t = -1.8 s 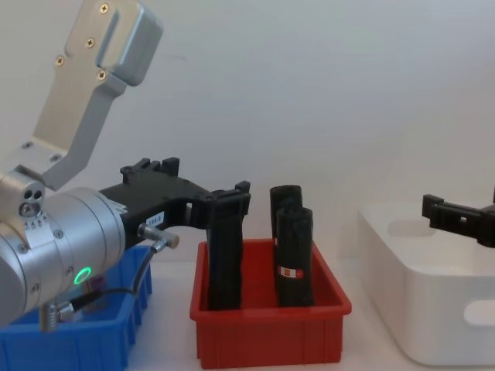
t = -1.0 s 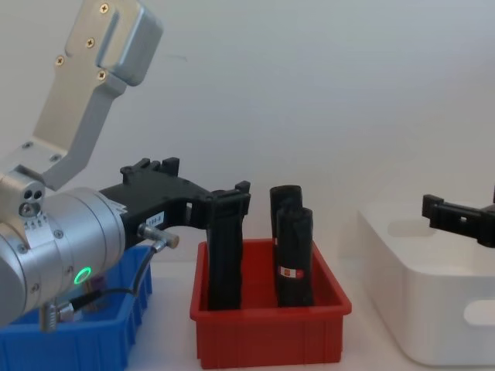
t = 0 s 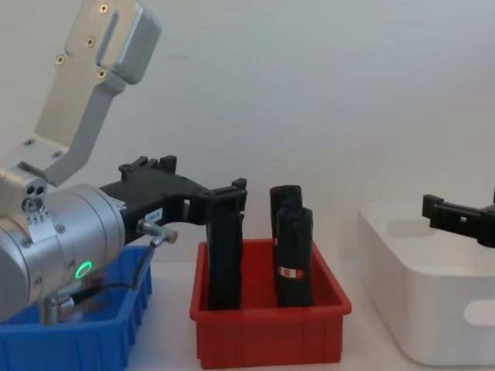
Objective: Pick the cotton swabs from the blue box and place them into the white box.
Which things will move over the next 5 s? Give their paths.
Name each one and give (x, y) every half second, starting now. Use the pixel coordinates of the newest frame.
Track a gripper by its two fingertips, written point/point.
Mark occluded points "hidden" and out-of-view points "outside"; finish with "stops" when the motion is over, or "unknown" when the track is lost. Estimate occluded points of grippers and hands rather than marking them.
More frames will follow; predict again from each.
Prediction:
cotton swab jar with light blue lid: (62, 311) (62, 311) (62, 311) (62, 311) (62, 311) (64, 299) (70, 279) (97, 229) (135, 196) (180, 173) (218, 154)
left gripper: (169, 162)/(241, 186) (123, 172)/(190, 192) (49, 211)/(116, 226) (32, 244)/(94, 259) (32, 267)/(93, 281) (40, 261)/(90, 273) (52, 244)/(94, 255) (79, 187)/(121, 201) (119, 149)/(158, 164) (167, 123)/(202, 139) (207, 101)/(239, 118)
right gripper: (429, 206)/(493, 194) (429, 206)/(493, 194) (429, 206)/(493, 194) (429, 206)/(493, 194) (429, 206)/(493, 194) (429, 206)/(493, 194) (429, 206)/(493, 194) (429, 206)/(493, 194) (429, 206)/(493, 194) (428, 206)/(493, 193) (419, 204)/(485, 190)

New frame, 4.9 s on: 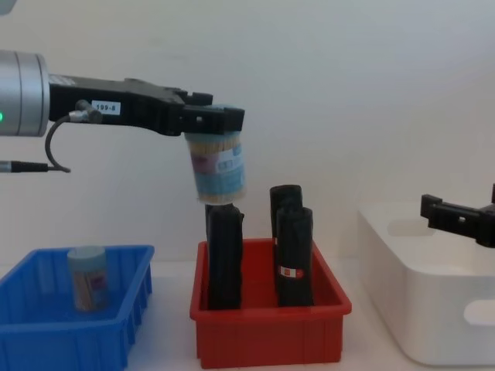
cotton swab jar with light blue lid: (216, 155) (225, 151) (233, 147) (234, 147) (234, 147) (234, 147) (227, 147) (228, 146) (244, 142) (320, 131) (401, 134)
left gripper: (205, 102)/(237, 119) (215, 97)/(246, 114) (224, 92)/(254, 109) (225, 91)/(256, 109) (225, 91)/(256, 109) (225, 91)/(256, 109) (224, 91)/(257, 109) (222, 90)/(258, 110) (218, 89)/(261, 112) stops
right gripper: (428, 206)/(493, 193) (383, 199)/(447, 179) (334, 190)/(394, 162) (284, 183)/(340, 150) (249, 185)/(301, 151) (220, 187)/(272, 151) (204, 185)/(248, 153) (202, 182)/(241, 153) (218, 179)/(257, 151) (291, 164)/(332, 142) (370, 163)/(413, 149)

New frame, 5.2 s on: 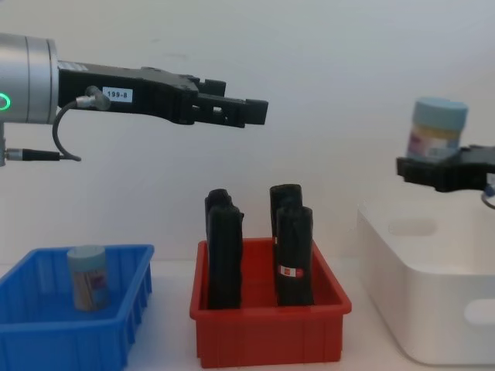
cotton swab jar with light blue lid: (435, 140) (477, 189) (486, 242) (493, 295) (493, 300) stops
left gripper: (218, 89)/(261, 112) (218, 89)/(261, 112) (218, 89)/(261, 112) (218, 89)/(261, 112) (218, 89)/(261, 112) (217, 93)/(261, 116) (212, 115)/(263, 140) (205, 133)/(262, 160) (193, 149)/(257, 175) (180, 160)/(249, 186) (173, 165)/(245, 189)
right gripper: (403, 167)/(446, 155) (450, 212)/(493, 202) (452, 225)/(493, 216) (454, 239)/(493, 231) (459, 217)/(493, 209) (462, 206)/(493, 196) (452, 209)/(493, 199) (442, 210)/(493, 199) (433, 207)/(493, 196) (429, 205)/(493, 194) (429, 205)/(493, 193)

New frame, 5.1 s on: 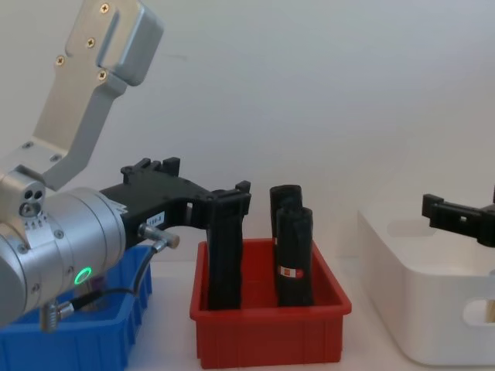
black garbage bag roll with red label: (295, 265) (295, 265) (295, 265) (295, 265) (295, 265) (294, 265) (293, 262) (300, 234) (327, 182) (374, 145) (449, 157)
right gripper: (429, 205)/(493, 193) (409, 218)/(475, 204) (376, 225)/(438, 209) (338, 232)/(394, 213) (306, 243)/(359, 222) (280, 251)/(327, 228) (279, 248)/(312, 230) (288, 217)/(316, 202) (317, 160)/(346, 147) (368, 121)/(399, 111) (442, 130)/(473, 121)

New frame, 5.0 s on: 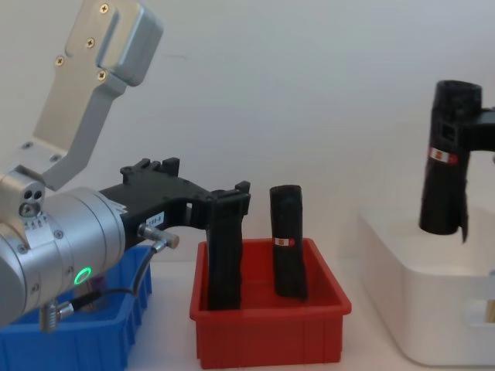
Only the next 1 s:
black garbage bag roll with red label: (449, 157) (476, 214) (480, 311)
right gripper: (442, 130)/(473, 121) (459, 158)/(493, 151) (448, 173)/(493, 165)

